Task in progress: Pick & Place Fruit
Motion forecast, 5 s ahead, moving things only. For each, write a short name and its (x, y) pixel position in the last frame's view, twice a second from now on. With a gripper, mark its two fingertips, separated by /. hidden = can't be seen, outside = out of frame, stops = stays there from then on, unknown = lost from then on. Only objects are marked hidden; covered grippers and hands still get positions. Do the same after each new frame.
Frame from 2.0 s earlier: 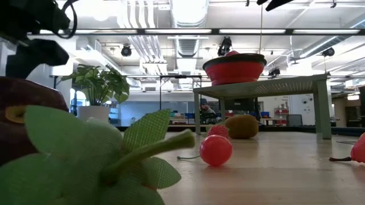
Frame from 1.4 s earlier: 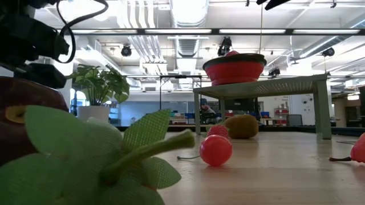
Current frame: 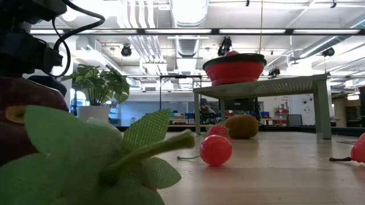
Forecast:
small orange fruit with leafy stem: hidden (100, 45) hidden hidden hidden hidden hidden hidden hidden hidden (233, 1)
robot's left gripper: outside (59, 87)/(36, 78) (153, 7)/(149, 0) outside outside outside outside outside outside outside outside
robot's right gripper: outside outside outside/(253, 4) outside outside outside outside outside outside outside (240, 11)/(240, 11)

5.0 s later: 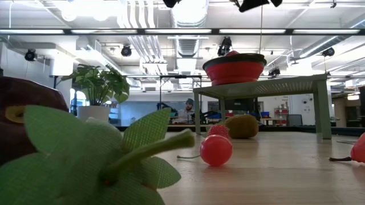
small orange fruit with leafy stem: (233, 1) (241, 16) (244, 35) hidden hidden hidden hidden hidden hidden hidden hidden
robot's left gripper: outside outside outside outside outside outside outside (163, 11)/outside (123, 35)/(107, 21) (106, 77)/(86, 73) (110, 107)/(88, 107)
robot's right gripper: (240, 11)/(240, 11) (246, 25)/(246, 25) (253, 46)/(253, 46) (249, 64)/(249, 64) (241, 67)/(242, 68) (240, 51)/(244, 52) (238, 29)/(240, 32) (240, 14)/(240, 16) (242, 16)/(242, 17) (244, 22)/(244, 23) (244, 21)/(244, 24)

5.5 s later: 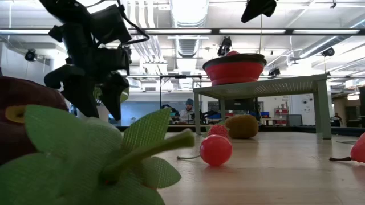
robot's left gripper: (116, 117)/(96, 120) (120, 128)/(100, 134) (116, 135)/(102, 139) (112, 136)/(103, 139) (108, 135)/(103, 136) (131, 95)/(129, 93) (167, 12)/(167, 2) outside outside stops
robot's right gripper: (243, 21)/(243, 22) (240, 19)/(240, 20) (240, 19)/(240, 21) (240, 19)/(240, 20) (240, 18)/(240, 20) outside outside outside outside outside outside

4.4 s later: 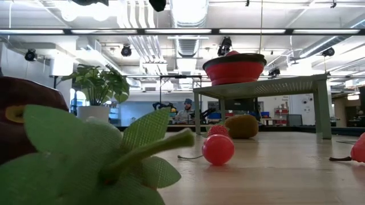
robot's right gripper: outside outside outside outside outside outside outside (211, 27)/(212, 27) (211, 47)/(212, 47) (213, 61)/(214, 61) (213, 60)/(216, 60)

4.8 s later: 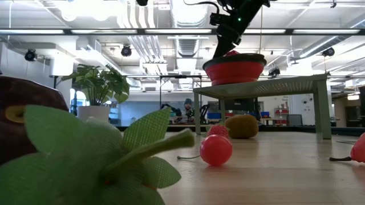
small red berry: hidden hidden hidden hidden hidden hidden hidden hidden hidden (139, 90) (169, 23)
robot's left gripper: outside outside (174, 1)/outside (153, 47)/(148, 38) (127, 85)/(108, 83) (121, 116)/(96, 118) (121, 134)/(92, 139) (118, 134)/(98, 137) (115, 133)/(107, 134) (142, 96)/(135, 94) (173, 25)/(170, 18)
robot's right gripper: (213, 60)/(215, 59) (213, 59)/(216, 59) (214, 54)/(218, 54) (222, 40)/(227, 44) (230, 18)/(233, 28) (232, 17)/(235, 27) (233, 18)/(235, 27) (233, 18)/(236, 27) (232, 17)/(235, 27) outside/(223, 0) outside

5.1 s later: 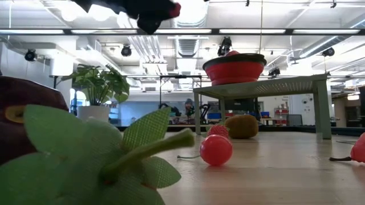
small red berry: (175, 10) (181, 1) hidden hidden hidden hidden hidden hidden hidden hidden hidden
robot's left gripper: (176, 15)/(173, 8) (185, 3)/outside outside outside outside outside outside outside outside outside outside
robot's right gripper: outside outside outside outside outside outside outside (194, 3)/(196, 0) (206, 41)/(207, 40) (210, 49)/(212, 49) (210, 49)/(212, 50)

